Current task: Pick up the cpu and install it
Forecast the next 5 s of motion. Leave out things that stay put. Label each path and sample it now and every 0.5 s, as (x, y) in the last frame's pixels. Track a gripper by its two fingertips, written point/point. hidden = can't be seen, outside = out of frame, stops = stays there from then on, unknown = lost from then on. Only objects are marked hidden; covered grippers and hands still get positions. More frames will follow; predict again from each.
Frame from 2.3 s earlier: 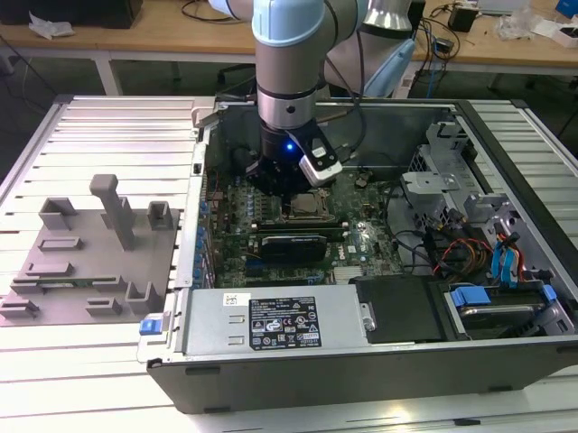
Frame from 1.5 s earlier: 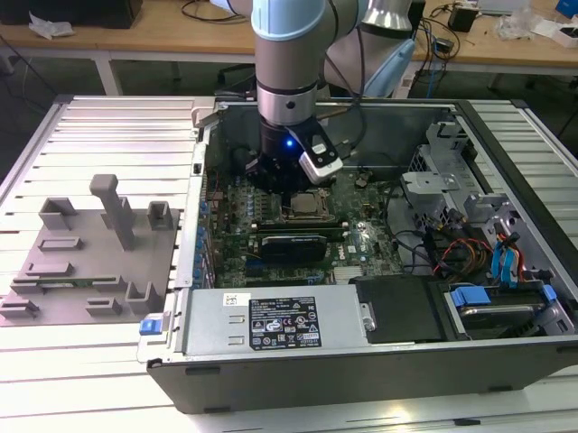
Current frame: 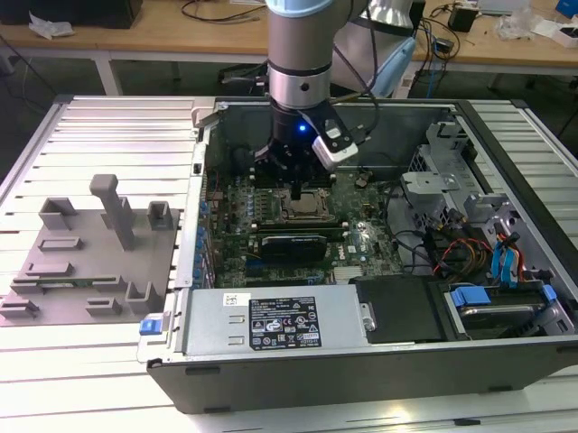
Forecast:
gripper: (294, 198)/(294, 198) (307, 198)/(306, 198) (308, 197)/(308, 197) (309, 195)/(308, 195) (309, 194)/(308, 194) (309, 194)/(308, 194) (309, 193)/(308, 193) (309, 192)/(309, 192) (309, 191)/(309, 191) (310, 186)/(309, 186) (308, 186)/(308, 186)

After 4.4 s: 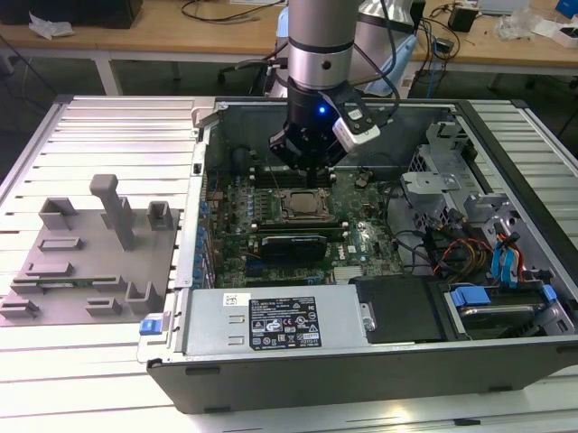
gripper: (310, 187)/(309, 187) (309, 186)/(309, 186) (301, 186)/(301, 186) (293, 186)/(292, 186) (279, 186)/(278, 186) (271, 186)/(270, 186) (266, 186)/(266, 186) (266, 186)/(265, 186) (265, 185)/(265, 185) (265, 178)/(265, 178) (264, 178)/(264, 178)

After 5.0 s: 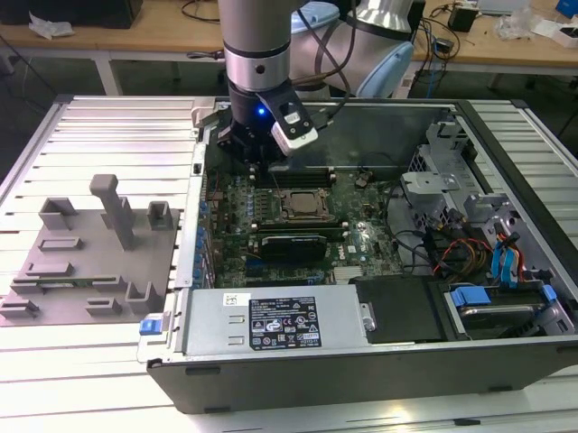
metal CPU socket lever: (275, 180) (275, 179) (275, 179) (275, 179) (280, 179) (288, 180) (296, 181) stops
gripper: (264, 178)/(264, 178) (261, 175)/(261, 175) (260, 170)/(260, 170) (260, 165)/(260, 165) (266, 165)/(266, 165) (276, 165)/(276, 165) (280, 165)/(280, 165) (281, 166)/(281, 166) (283, 168)/(283, 169) (288, 170)/(288, 170) (293, 171)/(293, 171)

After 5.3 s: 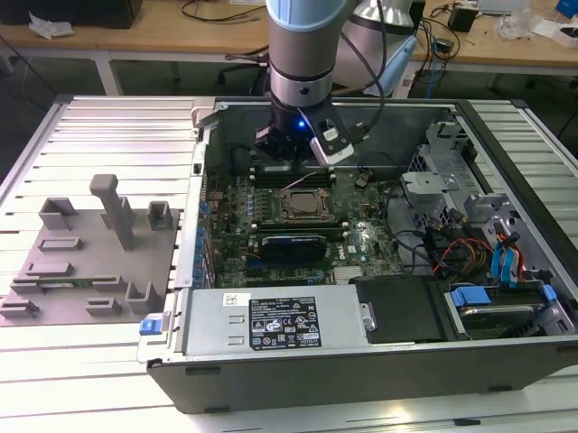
gripper: (295, 171)/(295, 171) (299, 172)/(299, 172) (301, 172)/(301, 172) (301, 174)/(301, 174) (301, 176)/(301, 176) (301, 178)/(301, 178) (301, 178)/(301, 178) (301, 176)/(300, 176) (301, 178)/(300, 178) stops

